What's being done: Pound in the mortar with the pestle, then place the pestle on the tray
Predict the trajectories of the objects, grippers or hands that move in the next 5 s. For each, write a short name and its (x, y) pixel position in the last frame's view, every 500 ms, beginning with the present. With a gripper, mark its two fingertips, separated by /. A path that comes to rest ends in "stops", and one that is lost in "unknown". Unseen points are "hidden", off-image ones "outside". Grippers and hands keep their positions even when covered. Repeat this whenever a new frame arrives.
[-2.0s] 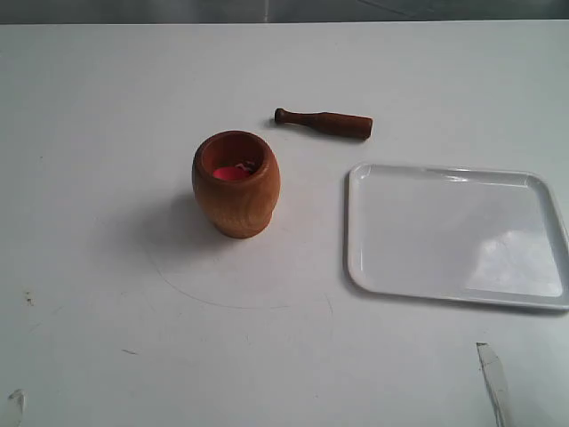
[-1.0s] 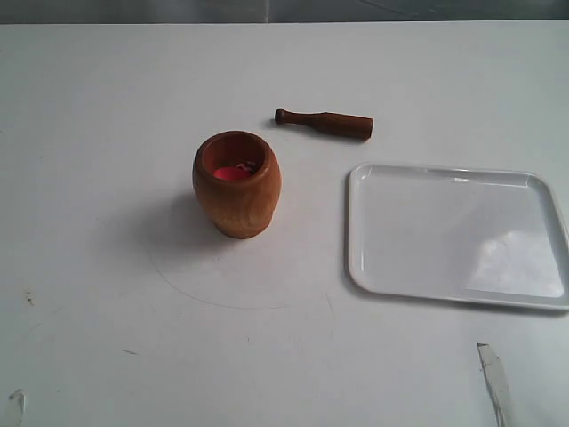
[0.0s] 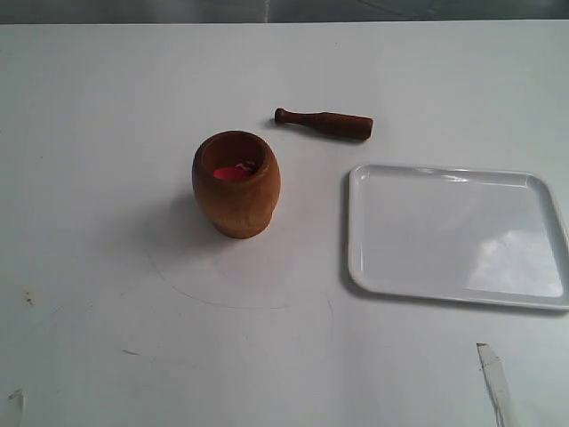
dark wooden pestle: (326, 124) (326, 124) (326, 124) (326, 124) (314, 84) (293, 18) hidden hidden (253, 59) (238, 111) (221, 130)
robot's right gripper: outside (348, 57)/(348, 57) (293, 132)/(293, 95) (296, 130)/(301, 97) (306, 126)/(308, 113) outside (204, 15)/outside outside outside (226, 94)/(237, 80) (212, 128)/(222, 114)

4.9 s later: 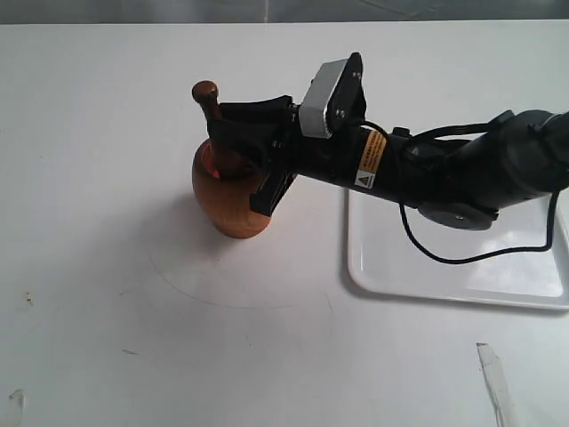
dark wooden pestle: (221, 141) (219, 88) (220, 110) (220, 116) (217, 76) (218, 121) (236, 44) (338, 43) (406, 67) (422, 129) (437, 191)
robot's right gripper: (211, 128)/(221, 113) (205, 73)/(217, 56) (209, 102)/(220, 86) (205, 69)/(217, 53) (200, 69)/(211, 52) (205, 114)/(215, 99) (199, 52)/(212, 34) (219, 2)/outside (467, 22)/(491, 7) (466, 213)/(477, 195) (414, 224)/(415, 207)

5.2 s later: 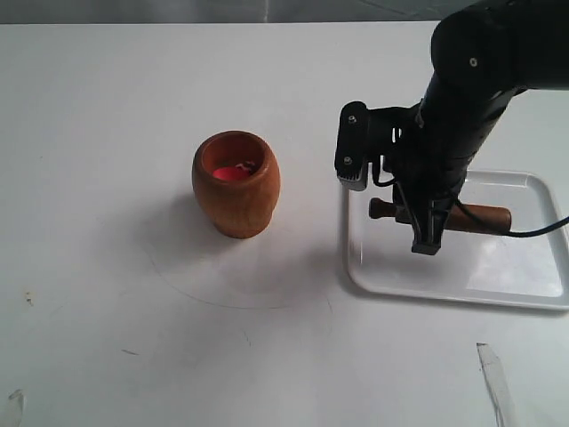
dark wooden pestle: (444, 216) (435, 245) (432, 268) (432, 276) stops
robot's right gripper: (406, 219)/(407, 202) (411, 239)/(422, 179) (514, 20)/(515, 20) outside outside (540, 219)/(540, 219) (540, 225)/(540, 225) (531, 275)/(531, 275) (521, 267)/(521, 267) outside outside

